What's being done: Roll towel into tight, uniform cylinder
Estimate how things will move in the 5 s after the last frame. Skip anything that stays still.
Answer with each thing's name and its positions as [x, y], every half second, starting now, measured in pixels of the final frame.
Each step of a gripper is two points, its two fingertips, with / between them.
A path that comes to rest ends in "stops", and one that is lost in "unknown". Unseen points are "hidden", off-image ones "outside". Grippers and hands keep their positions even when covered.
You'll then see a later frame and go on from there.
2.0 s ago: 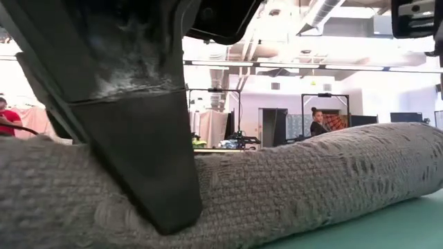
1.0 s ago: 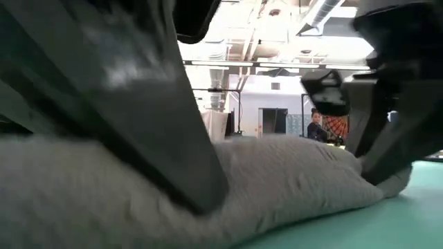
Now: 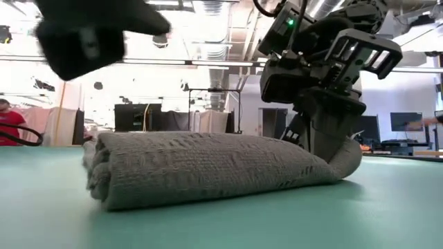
grey towel: [215, 169] [223, 173] [227, 176] [231, 178] [235, 183] [260, 189] [261, 190] [253, 177] [246, 172] [249, 175] [251, 174]
left gripper: [166, 28]/[142, 28] [215, 159]/[191, 146] [236, 186]/[207, 171] [249, 189]/[215, 172] [257, 191]/[219, 174] [251, 186]/[215, 172] [231, 157]/[198, 148] [298, 48]/[253, 40] [255, 147]/[234, 151] [225, 184]/[201, 170] [226, 185]/[202, 170]
right gripper: [324, 163]/[311, 152] [330, 162]/[316, 152] [345, 159]/[326, 148] [363, 155]/[336, 143] [372, 169]/[346, 148] [419, 161]/[391, 147] [396, 166]/[374, 153] [377, 165]/[359, 152] [357, 162]/[339, 151] [359, 145]/[340, 141] [377, 116]/[349, 117]

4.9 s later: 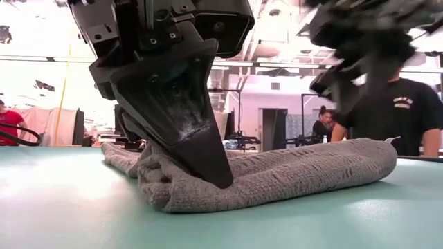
grey towel: [251, 174] [251, 174] [242, 181] [273, 159] [281, 158] [282, 156] [280, 164] [280, 168] [280, 168] [278, 170] [270, 169]
left gripper: [226, 185]/[202, 170] [227, 185]/[204, 171] [253, 173]/[225, 165] [280, 113]/[253, 128] [287, 109]/[257, 126] [302, 93]/[266, 119] [280, 152]/[248, 151] [278, 175]/[248, 164] [281, 175]/[250, 165] [283, 175]/[252, 165] [246, 151]/[227, 154]
right gripper: [367, 107]/[344, 112] [419, 151]/[370, 138] [369, 175]/[346, 158] [429, 163]/[405, 149] [418, 154]/[396, 144] [400, 149]/[382, 140] [387, 149]/[369, 140] [384, 141]/[366, 137] [414, 110]/[378, 115] [408, 155]/[372, 144] [388, 170]/[373, 151]

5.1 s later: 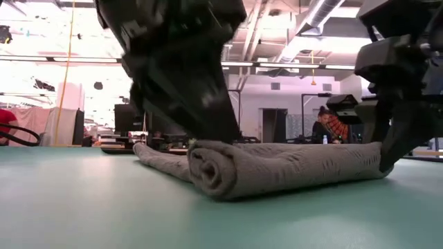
grey towel: [269, 168] [279, 161] [290, 154] [293, 153] [290, 157] [287, 160] [286, 162] [284, 164] [278, 162] [283, 153] [279, 152]
left gripper: [237, 145]/[220, 151] [272, 119]/[253, 131] [308, 93]/[286, 110] [310, 102]/[288, 115] [291, 132]/[270, 135] [272, 163]/[253, 156] [279, 161]/[258, 156] [279, 157]/[259, 155] [257, 137]/[241, 140] [257, 85]/[244, 98] [272, 113]/[254, 120]
right gripper: [384, 170]/[374, 151] [394, 163]/[380, 147] [403, 155]/[386, 143] [402, 149]/[384, 140] [393, 143]/[375, 138] [384, 137]/[367, 135] [397, 152]/[366, 143] [398, 164]/[364, 149] [363, 161]/[357, 144] [360, 151]/[350, 138] [351, 149]/[344, 138]

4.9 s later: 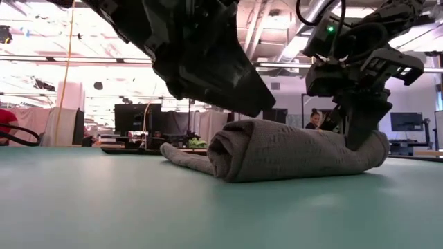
grey towel: [279, 151] [280, 153] [280, 154] [279, 155] [274, 156] [265, 154] [276, 154] stops
left gripper: [273, 104]/[255, 114] [271, 145]/[249, 142] [260, 156]/[238, 149] [260, 155]/[236, 152] [253, 150]/[230, 152] [224, 129]/[211, 137] [242, 73]/[234, 89] [273, 103]/[258, 113] [259, 117]/[242, 121] [244, 160]/[225, 152] [239, 166]/[221, 154]
right gripper: [352, 149]/[345, 138] [348, 148]/[343, 137] [348, 142]/[338, 133] [355, 144]/[337, 136] [350, 161]/[334, 149] [335, 158]/[327, 148] [341, 154]/[334, 145] [337, 152]/[330, 144] stops

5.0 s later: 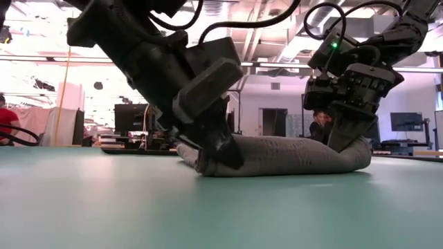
grey towel: [275, 156] [276, 154] [276, 151] [270, 151] [264, 151] [261, 153] [261, 154] [260, 156] [260, 155] stops
left gripper: [239, 166]/[221, 154] [241, 161]/[221, 152] [236, 153]/[218, 148] [221, 147]/[205, 146] [206, 140]/[192, 145] [204, 139]/[191, 145] [211, 142]/[197, 146] [215, 144]/[201, 147] [211, 146]/[199, 148] [208, 146]/[196, 148] [204, 145]/[194, 148]
right gripper: [335, 152]/[329, 144] [329, 120]/[323, 115] [329, 96]/[324, 85] [322, 120]/[317, 111] [316, 144]/[311, 136] [311, 153]/[306, 147] [308, 153]/[304, 147] [305, 152]/[301, 147] [298, 133]/[310, 137] [318, 133]/[309, 132] [314, 150]/[306, 139]

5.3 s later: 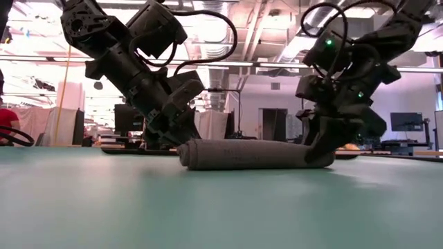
grey towel: [255, 154] [263, 148] [264, 147] [267, 148] [269, 149] [277, 150] [278, 151] [273, 150] [269, 151] [264, 153] [263, 153]
left gripper: [201, 144]/[192, 147] [219, 107]/[211, 111] [226, 98]/[220, 104] [229, 119]/[219, 120] [232, 144]/[217, 140] [237, 147]/[221, 143] [235, 149]/[220, 145] [232, 149]/[217, 145] [231, 147]/[216, 145] [230, 145]/[216, 144] [213, 145]/[202, 145]
right gripper: [307, 161]/[305, 145] [316, 155]/[309, 141] [317, 154]/[310, 140] [317, 154]/[311, 140] [317, 153]/[313, 140] [325, 151]/[323, 140] [330, 140]/[324, 135] [311, 117]/[316, 107] [301, 130]/[304, 122] [294, 154]/[291, 149] [293, 154]/[290, 149]

